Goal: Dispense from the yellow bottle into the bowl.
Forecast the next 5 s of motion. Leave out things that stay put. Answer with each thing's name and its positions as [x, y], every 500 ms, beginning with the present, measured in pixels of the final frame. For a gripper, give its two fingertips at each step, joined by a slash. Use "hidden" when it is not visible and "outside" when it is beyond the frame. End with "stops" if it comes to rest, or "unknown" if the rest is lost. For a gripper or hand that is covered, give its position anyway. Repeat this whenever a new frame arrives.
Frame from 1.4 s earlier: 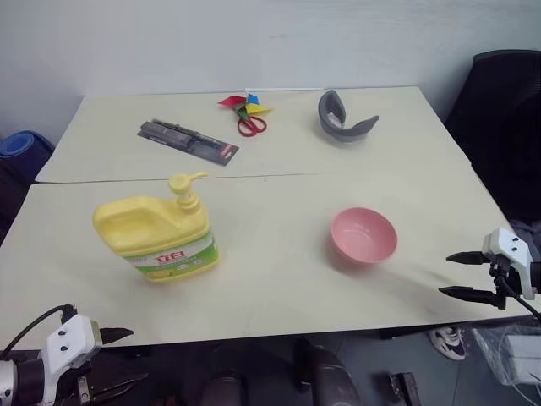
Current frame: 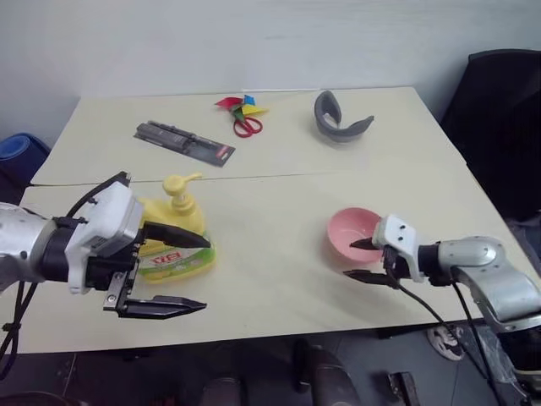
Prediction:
pink bowl: [359, 236] [360, 236] [366, 233] [311, 171] [263, 171] [215, 170] [195, 170] [192, 168] [192, 168] [189, 170] [189, 174]
yellow bottle pump head: [178, 184] [179, 184] [180, 184] [173, 185] [167, 187] [160, 188] [157, 189] [156, 189] [156, 189] [157, 192] [157, 196]
left gripper: [211, 245]/[207, 305] [220, 239]/[215, 297] [223, 229]/[221, 288] [163, 146]/[165, 163] [161, 148]/[163, 160] [160, 151]/[161, 158] [166, 155]/[167, 159] [172, 159]/[174, 162] [174, 159]/[176, 162] [175, 160]/[176, 164] [172, 164]/[174, 167]
right gripper: [349, 245]/[342, 272] [348, 250]/[343, 264] [353, 247]/[345, 255] [309, 191]/[302, 203] [268, 191]/[263, 205] [228, 192]/[224, 208] [209, 191]/[208, 208] [207, 187]/[205, 204] [206, 188]/[205, 205] [203, 191]/[202, 207] [203, 195]/[202, 211]

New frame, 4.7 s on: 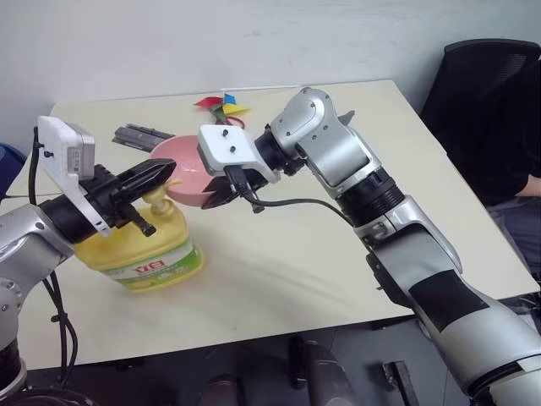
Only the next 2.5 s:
pink bowl: [188, 171] [190, 176] [192, 178] [198, 174] [249, 182] [317, 218]
left gripper: [175, 161]/[177, 164] [172, 166]/[174, 169] [173, 169]/[175, 172] [163, 152]/[170, 164] [129, 122]/[153, 169] [126, 226]/[124, 290]
right gripper: [202, 192]/[201, 208] [203, 196]/[202, 212] [203, 199]/[203, 214] [209, 198]/[209, 212] [256, 205]/[253, 218] [309, 238]/[305, 246]

